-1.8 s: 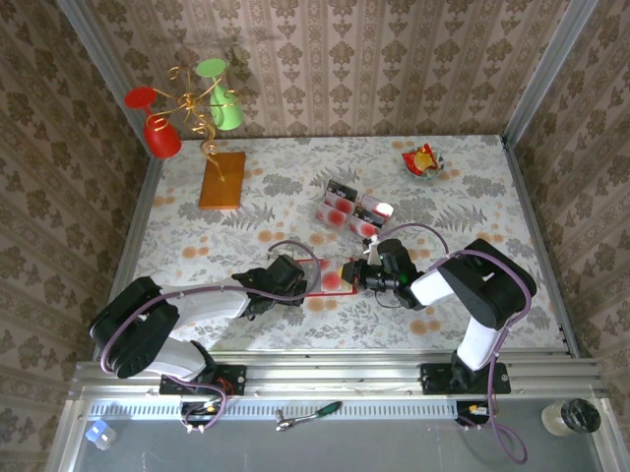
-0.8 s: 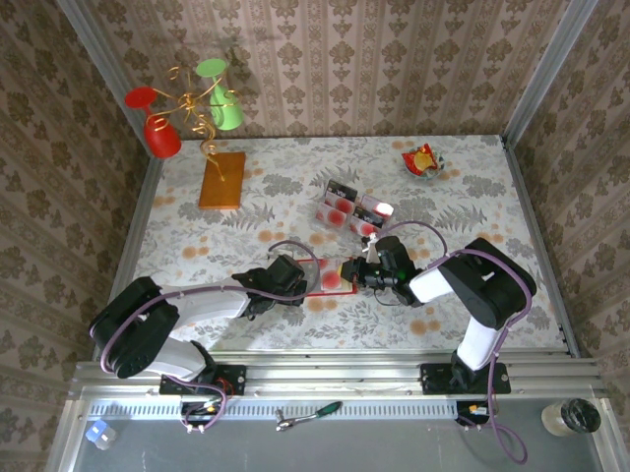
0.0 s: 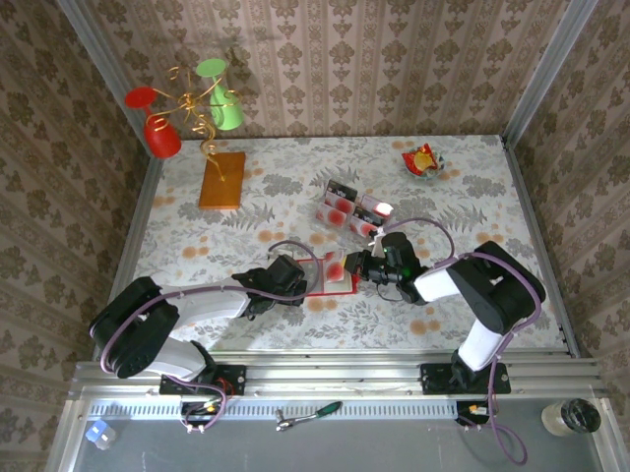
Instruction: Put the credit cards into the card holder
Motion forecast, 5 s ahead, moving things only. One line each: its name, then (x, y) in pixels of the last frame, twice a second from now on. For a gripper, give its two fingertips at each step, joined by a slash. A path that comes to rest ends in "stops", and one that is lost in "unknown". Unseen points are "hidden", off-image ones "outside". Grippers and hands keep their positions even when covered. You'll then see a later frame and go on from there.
robot's right gripper: (343, 261)/(344, 262) (339, 257)/(340, 257) (337, 257)/(338, 257) (339, 263)/(339, 263) (337, 265)/(337, 265) (337, 267)/(338, 268) (338, 270)/(338, 270) (338, 272)/(339, 272) (338, 272)/(338, 273) (337, 272)/(337, 273) (330, 271)/(336, 272)

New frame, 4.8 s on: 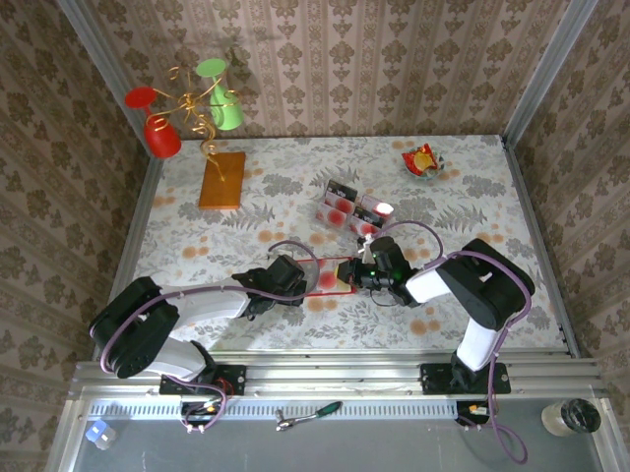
robot's right gripper: (335, 272)/(336, 273) (332, 269)/(346, 271) (339, 265)/(346, 266) (329, 249)/(329, 249) (324, 254)/(324, 254) (322, 257)/(323, 257) (321, 255)/(327, 255) (337, 265)/(346, 267) (337, 269)/(346, 271) (336, 273)/(345, 275) (337, 274)/(346, 276)

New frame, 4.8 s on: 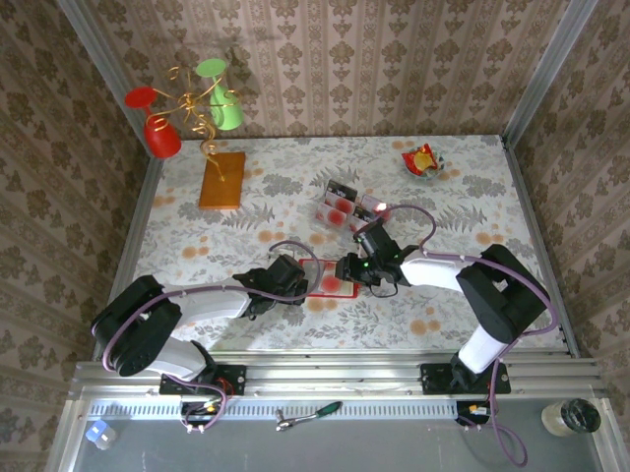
robot's right gripper: (337, 274)/(347, 276) (335, 273)/(344, 275) (336, 274)/(343, 276) (336, 275)/(341, 276) (337, 273)/(337, 273) (338, 273)/(339, 273) (339, 274)/(339, 274) (336, 274)/(337, 274) (333, 273)/(333, 273) (331, 269)/(340, 271) (334, 271)/(335, 271)

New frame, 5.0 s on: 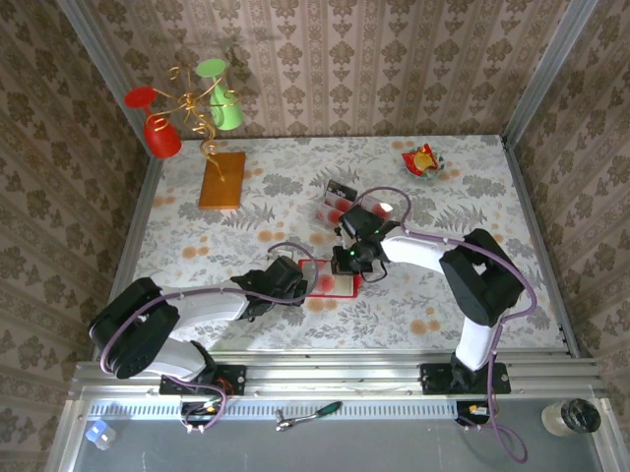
white credit card with red spot: (324, 278) (320, 278) (316, 278) (315, 278) stops
robot's left gripper: (264, 278)/(297, 285) (264, 277)/(297, 284) (254, 266)/(288, 268) (256, 271)/(290, 275) (258, 271)/(290, 276) (257, 271)/(290, 276) (251, 263)/(284, 266) (258, 258)/(291, 262) (284, 259)/(317, 268) (290, 261)/(322, 270) (291, 260)/(324, 269)
robot's right gripper: (334, 271)/(335, 271) (322, 274)/(322, 274) (321, 265)/(321, 265) (324, 273)/(324, 273) (320, 277)/(320, 277) (318, 277)/(319, 277) (320, 267)/(321, 267) (339, 259)/(341, 259) (342, 261)/(344, 261) (339, 263)/(340, 263) (337, 264)/(338, 264)

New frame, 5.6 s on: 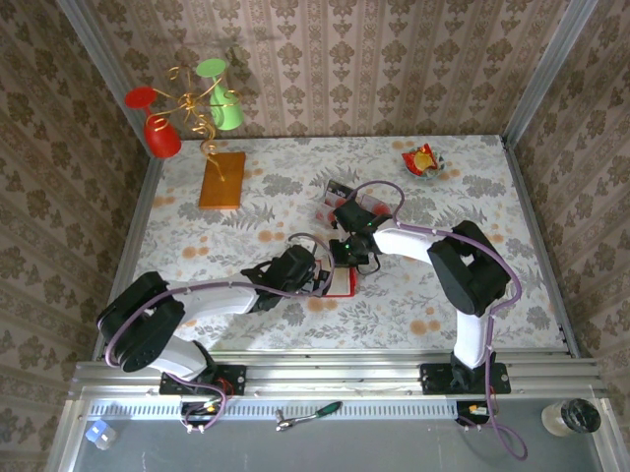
robot's left gripper: (292, 266)/(324, 275) (296, 267)/(327, 277) (292, 270)/(324, 281) (291, 272)/(322, 283) (292, 269)/(323, 280) (289, 266)/(321, 277) (258, 257)/(293, 261) (250, 260)/(284, 263) (251, 262)/(285, 266) (252, 266)/(286, 269) (253, 268)/(287, 272)
robot's right gripper: (333, 264)/(334, 264) (332, 264)/(333, 264) (330, 263)/(336, 263) (331, 261)/(344, 263) (327, 261)/(340, 262) (323, 260)/(337, 263) (301, 260)/(321, 263) (292, 263)/(311, 268) (291, 260)/(310, 265) (306, 256)/(312, 257) (312, 262)/(312, 262)

